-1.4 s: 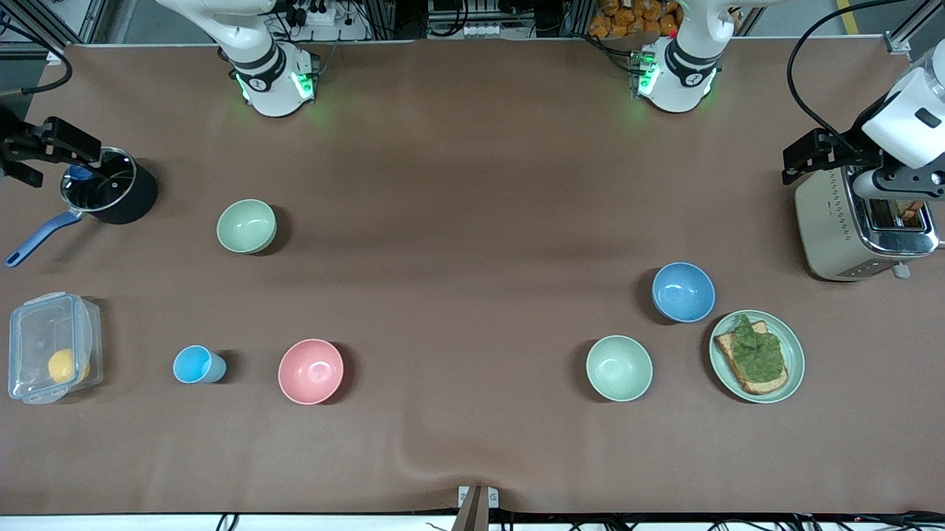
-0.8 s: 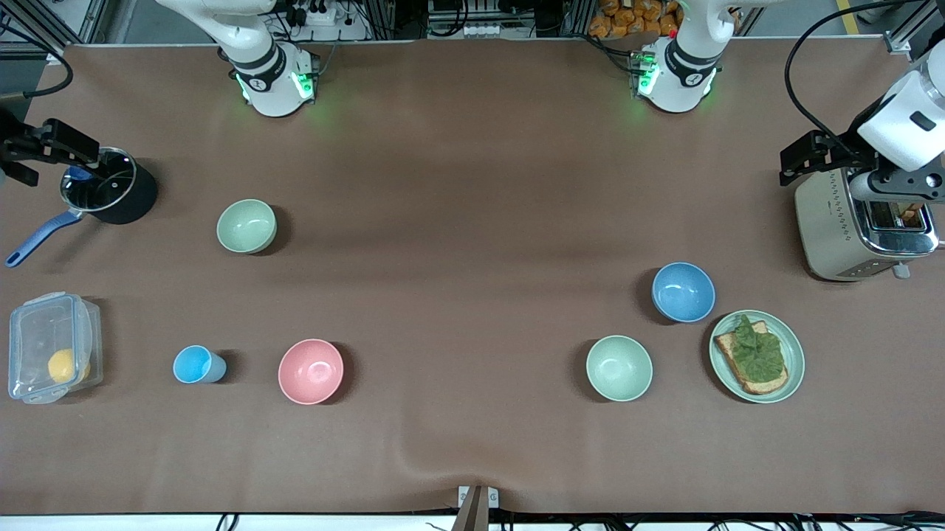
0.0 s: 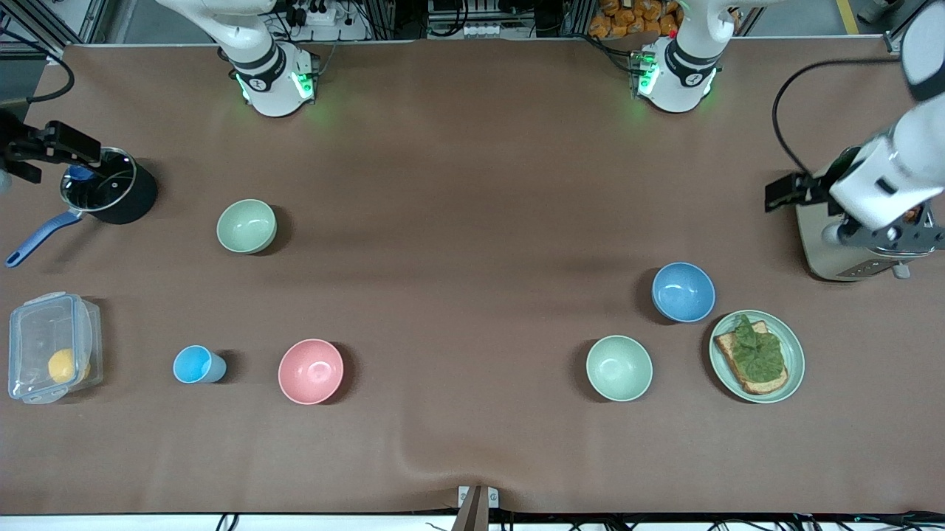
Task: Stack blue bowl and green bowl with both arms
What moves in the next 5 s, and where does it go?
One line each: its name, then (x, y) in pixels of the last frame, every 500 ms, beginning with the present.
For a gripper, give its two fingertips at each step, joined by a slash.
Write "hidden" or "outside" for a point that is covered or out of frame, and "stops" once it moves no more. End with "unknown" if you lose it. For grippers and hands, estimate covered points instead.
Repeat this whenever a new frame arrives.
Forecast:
green bowl: (247, 226) (247, 226) (247, 226) (247, 226) (247, 226) (247, 226) (247, 226) (258, 223) (305, 218) (374, 214) (434, 209)
robot's left gripper: (768, 209)/(826, 212) (762, 239)/(816, 240) (751, 257)/(802, 258) (740, 266)/(789, 267) (733, 280)/(779, 280) (706, 278)/(748, 279) (694, 285)/(734, 286) (687, 289)/(725, 290) (695, 294)/(713, 294) (706, 299)/(708, 299) (711, 304)/(713, 304)
robot's right gripper: (44, 178)/(106, 172) (80, 209)/(134, 204) (128, 233)/(175, 227) (160, 231)/(201, 226) (179, 231)/(217, 225) (203, 232)/(234, 227) (212, 239)/(232, 235) (225, 232)/(227, 232) (278, 223)/(280, 223) (365, 216)/(367, 217) (409, 205)/(411, 206)

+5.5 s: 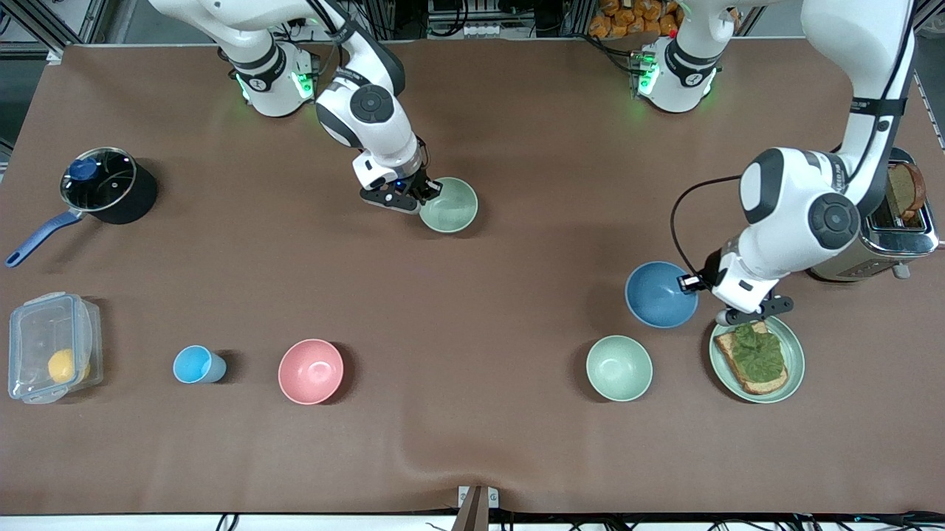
blue bowl: (661, 295) (626, 270) (590, 246) (553, 227) (506, 204) (475, 199) (461, 201) (456, 204) (452, 207) stops
robot's left gripper: (686, 290)/(688, 289) (656, 263)/(658, 262) (615, 246)/(617, 246) (580, 229)/(582, 229) (528, 203)/(530, 202) (499, 200)/(501, 200) (486, 201)/(488, 201) (480, 203)/(482, 203) (476, 204)/(478, 204) (471, 210)/(484, 209) (465, 215)/(501, 212)
robot's right gripper: (421, 202)/(423, 202) (426, 207)/(429, 208) (410, 215)/(437, 226) (393, 223)/(422, 245) (390, 225)/(411, 255) (406, 220)/(422, 251) (411, 222)/(425, 255) stops

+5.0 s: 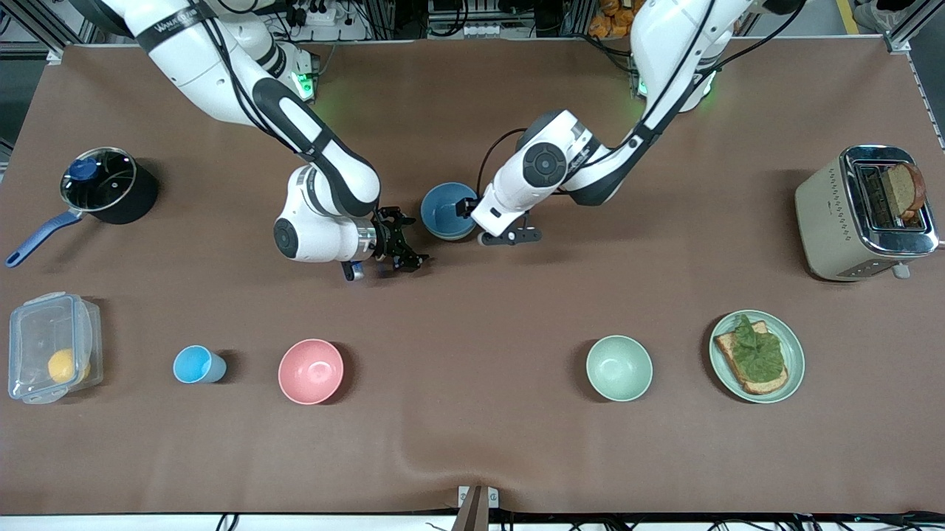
robot's left gripper: (465, 215)/(501, 212) (532, 241)/(574, 232) (639, 295)/(681, 277) (712, 288)/(758, 275) (757, 263)/(805, 255) (749, 230)/(799, 221) (760, 216)/(818, 211) (783, 173)/(847, 175) stops
robot's right gripper: (413, 222)/(425, 255) (383, 218)/(403, 249) (312, 216)/(340, 245) (202, 220)/(237, 245) (132, 232)/(171, 255) (86, 223)/(130, 240) (18, 183)/(70, 196) outside/(34, 122) (29, 147)/(83, 158) (79, 195)/(128, 205) (82, 195)/(132, 206)

